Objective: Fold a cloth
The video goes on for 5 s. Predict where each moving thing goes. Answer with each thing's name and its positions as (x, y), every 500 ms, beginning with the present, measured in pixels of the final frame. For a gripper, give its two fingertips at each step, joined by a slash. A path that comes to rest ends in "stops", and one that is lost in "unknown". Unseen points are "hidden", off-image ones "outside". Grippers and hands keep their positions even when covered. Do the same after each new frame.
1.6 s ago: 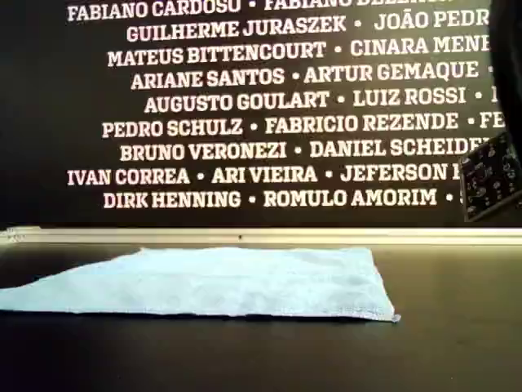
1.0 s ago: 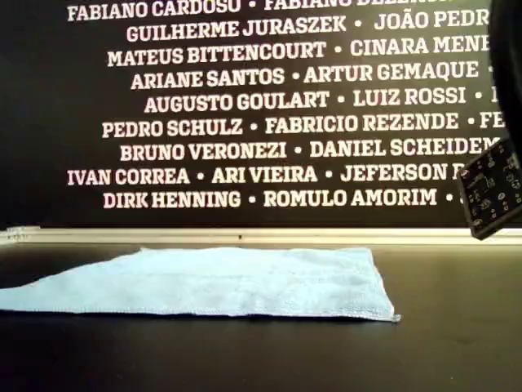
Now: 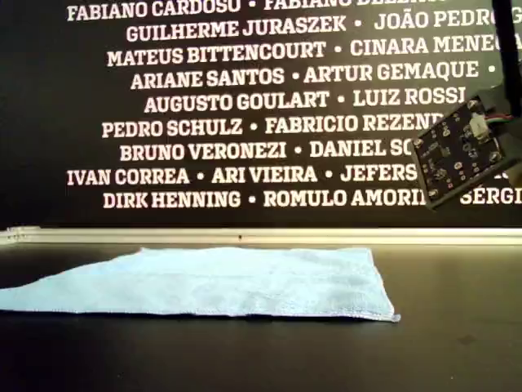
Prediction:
light blue cloth: (225, 283) (225, 283) (225, 283) (225, 283) (225, 283) (225, 283) (223, 283) (223, 283) (215, 282) (215, 274) (224, 266)
left gripper: outside outside outside outside outside (2, 309)/(17, 284) (11, 310)/(26, 296) (11, 310)/(27, 296) outside outside outside
right gripper: outside outside (405, 287)/(387, 264) (391, 299)/(376, 276) (377, 311)/(365, 289) (370, 315)/(360, 294) (370, 315)/(360, 296) (370, 316)/(365, 307) (377, 277)/(372, 270) (395, 270)/(390, 264) (403, 243)/(399, 237)

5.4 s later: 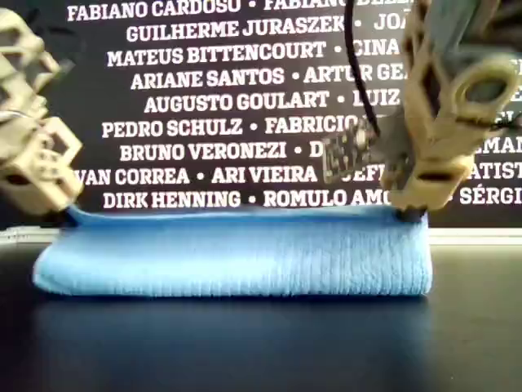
light blue cloth: (237, 256) (241, 255) (243, 253) (243, 258) (239, 259) (232, 263) (234, 266) stops
left gripper: (70, 227)/(77, 220) (101, 236)/(107, 230) (117, 230)/(122, 225) (126, 250)/(132, 244) (125, 240)/(133, 231) (117, 231)/(133, 209) (103, 199)/(121, 174) outside outside outside outside
right gripper: (408, 220)/(404, 215) (378, 209)/(375, 204) (369, 210)/(365, 205) (363, 225)/(360, 220) (365, 225)/(360, 219) (367, 216)/(356, 207) (368, 172)/(359, 163) (398, 171)/(387, 161) (448, 199)/(433, 188) (497, 227)/(479, 214) (479, 268)/(468, 255)

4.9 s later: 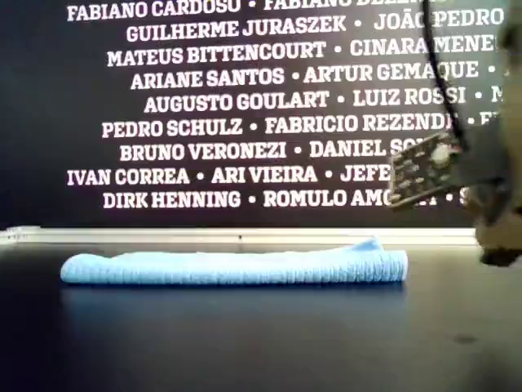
light blue cloth: (235, 267) (235, 267) (235, 267) (238, 267) (240, 267) (241, 267) (242, 268) (239, 271) (232, 277) (226, 282) (219, 286)
left gripper: outside (2, 278)/(29, 227) (38, 286)/(66, 243) (69, 281)/(91, 238) (83, 282)/(104, 236) (89, 282)/(107, 245) (91, 282)/(101, 267) (76, 287)/(83, 280) (50, 295)/(58, 288) (25, 304)/(34, 296) (12, 298)/(23, 283)
right gripper: (494, 265)/(483, 253) (418, 276)/(409, 263) (395, 274)/(387, 258) (388, 269)/(379, 251) (387, 278)/(376, 256) (385, 284)/(375, 264) (382, 281)/(376, 270) (388, 280)/(384, 273) (402, 282)/(397, 275) (416, 284)/(409, 277) (411, 282)/(400, 269)

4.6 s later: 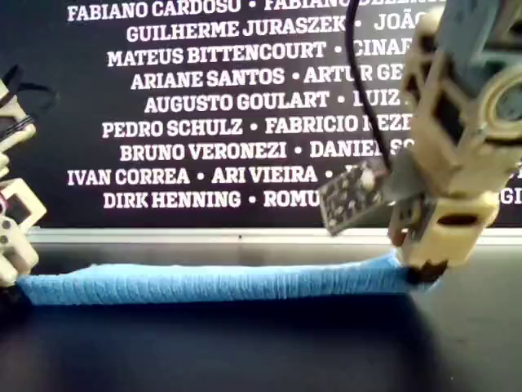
light blue cloth: (225, 283) (218, 287) (210, 290) stops
left gripper: (20, 305)/(29, 297) (11, 297)/(22, 279) (2, 288)/(14, 261) outside outside outside outside outside outside outside outside
right gripper: (418, 284)/(412, 277) (409, 282)/(397, 267) (400, 280)/(383, 257) (434, 305)/(410, 276) outside outside outside (457, 295)/(440, 263) (439, 309)/(421, 275) (417, 326)/(396, 289) (412, 323)/(393, 291)

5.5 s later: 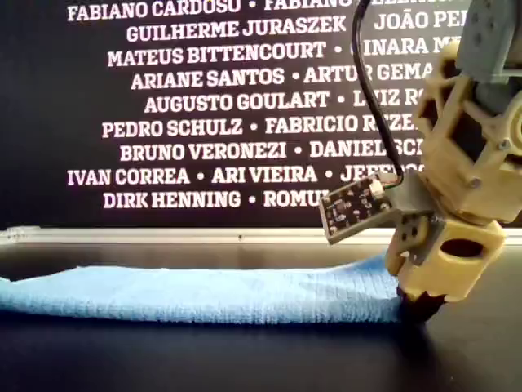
light blue cloth: (212, 295) (214, 287) (200, 283) (165, 275) (134, 274) (114, 285) (110, 289) stops
right gripper: (413, 323)/(405, 311) (403, 264)/(397, 255) (316, 213)/(312, 206) (169, 196)/(164, 189) (75, 204)/(69, 197) (29, 245)/(22, 239) (22, 270)/(8, 261) (104, 229)/(84, 216) (309, 109)/(296, 98) outside outside

